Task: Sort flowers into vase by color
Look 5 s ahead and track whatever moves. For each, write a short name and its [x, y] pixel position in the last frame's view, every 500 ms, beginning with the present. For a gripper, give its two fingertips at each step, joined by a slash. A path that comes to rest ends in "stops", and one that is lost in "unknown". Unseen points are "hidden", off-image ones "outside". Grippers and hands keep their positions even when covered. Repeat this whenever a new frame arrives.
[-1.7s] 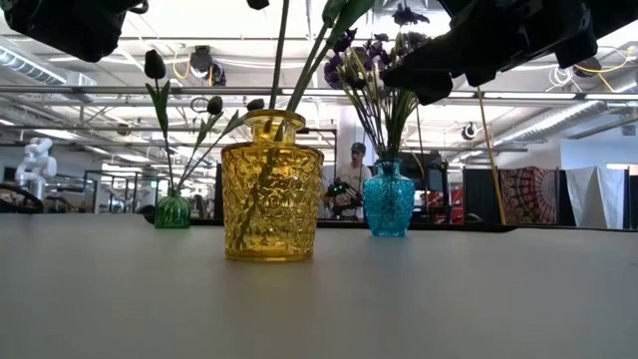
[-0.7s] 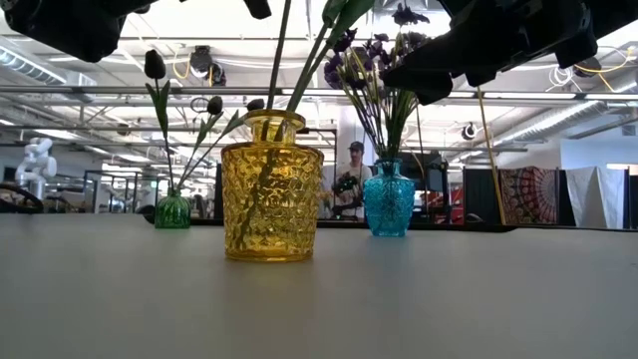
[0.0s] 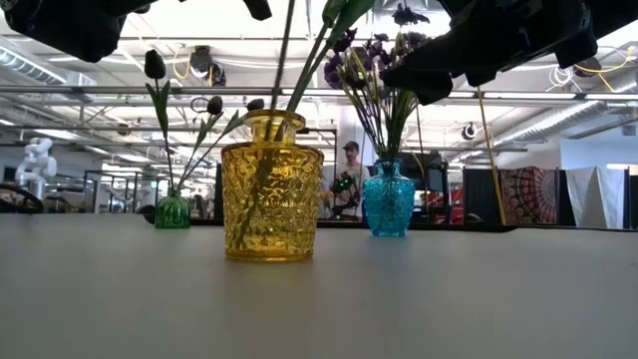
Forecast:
tulip with long green stem: [285, 41] [305, 44] [321, 46] stops
robot's left gripper: outside outside outside outside [210, 62]/[205, 59] [178, 75]/[176, 73] [159, 92]/[157, 88] [154, 120]/[152, 117] stops
robot's right gripper: [402, 64]/[384, 80] [403, 64]/[384, 80] [403, 64]/[384, 80] [402, 64]/[384, 80] [403, 64]/[384, 80] [402, 64]/[384, 80] [399, 55]/[381, 71] [459, 14]/[435, 34] outside [567, 6]/[531, 32] [560, 37]/[525, 59]

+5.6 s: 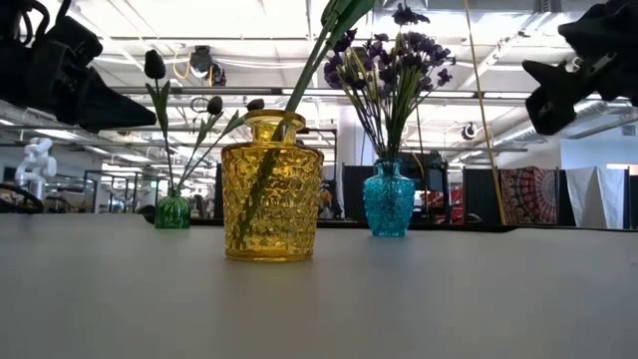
robot's left gripper: [156, 122]/[154, 118] [156, 122]/[154, 118] [156, 122]/[154, 118] [156, 121]/[154, 117] [156, 121]/[154, 117] [162, 94]/[160, 90] stops
robot's right gripper: [559, 33]/[526, 64] [557, 30]/[527, 65] [567, 31]/[533, 66] [577, 22]/[539, 57] stops

